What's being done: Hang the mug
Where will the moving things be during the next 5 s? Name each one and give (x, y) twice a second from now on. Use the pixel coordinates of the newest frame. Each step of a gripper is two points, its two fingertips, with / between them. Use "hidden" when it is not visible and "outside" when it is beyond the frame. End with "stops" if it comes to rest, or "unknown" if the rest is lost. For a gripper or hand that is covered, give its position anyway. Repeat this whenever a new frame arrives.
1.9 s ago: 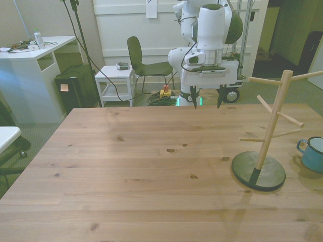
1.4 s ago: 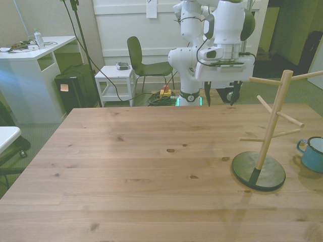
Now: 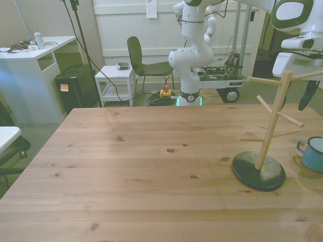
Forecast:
gripper: (281, 108)/(300, 109) (296, 118)/(314, 118) (306, 128)/(322, 128) (314, 134)/outside (316, 142)/outside outside outside outside (322, 154)/outside (322, 152)/outside outside

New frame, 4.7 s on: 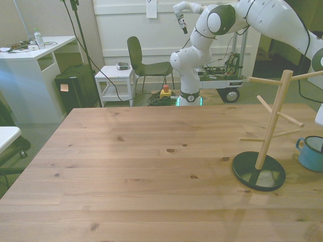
blue enamel mug: (312, 153) (314, 145) (317, 136) (320, 116) hidden hidden hidden (322, 67) (322, 73) (320, 72) (313, 74)
gripper: outside (322, 151)/(322, 151) outside outside outside outside outside outside outside outside outside

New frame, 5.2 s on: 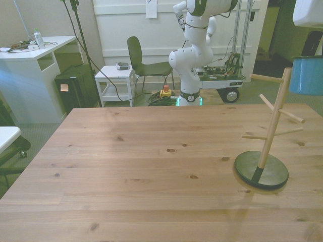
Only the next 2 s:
blue enamel mug: (309, 76) (306, 95) (304, 95) (302, 95) (300, 94)
gripper: outside (322, 73)/outside (316, 66)/outside (305, 40)/outside (263, 56)/(289, 54)

